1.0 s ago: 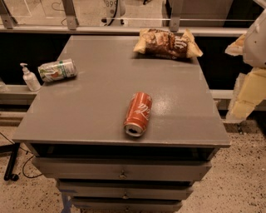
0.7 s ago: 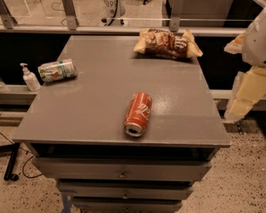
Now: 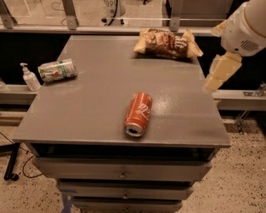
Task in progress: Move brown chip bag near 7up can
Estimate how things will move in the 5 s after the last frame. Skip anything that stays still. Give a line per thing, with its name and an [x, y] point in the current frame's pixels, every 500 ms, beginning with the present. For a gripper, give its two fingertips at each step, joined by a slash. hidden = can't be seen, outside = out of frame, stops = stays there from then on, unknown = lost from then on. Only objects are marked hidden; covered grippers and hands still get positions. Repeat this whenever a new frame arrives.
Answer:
brown chip bag: [167, 44] [167, 44] [167, 44] [167, 44] [167, 44] [165, 44] [159, 44] [154, 45] [150, 44] [149, 37] [149, 33]
robot gripper: [206, 91]/[212, 32] [193, 69]/[204, 20] [183, 55]/[201, 12] [178, 53]/[199, 16] [175, 57]/[197, 25] [173, 58]/[188, 35] [172, 55]/[179, 40] [169, 50]/[173, 39] [166, 40]/[170, 32] [164, 29]/[168, 22] [163, 23]/[167, 17]

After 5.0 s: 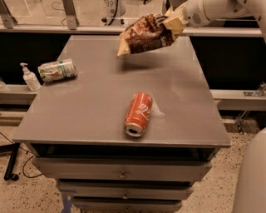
brown chip bag: [149, 33] [142, 28] [133, 21] [118, 20] [102, 25] [91, 33] [86, 40] [83, 45] [81, 48] [82, 50] [83, 51]
robot gripper: [163, 23]/[167, 17] [158, 19]/[162, 13] [150, 14]/[154, 8] [134, 13]/[138, 7] [116, 17]/[120, 12] [106, 26]/[110, 20] [101, 32]/[105, 27] [98, 37]/[102, 32] [97, 40]/[101, 34] [92, 43]/[103, 33] [84, 49]/[108, 29]

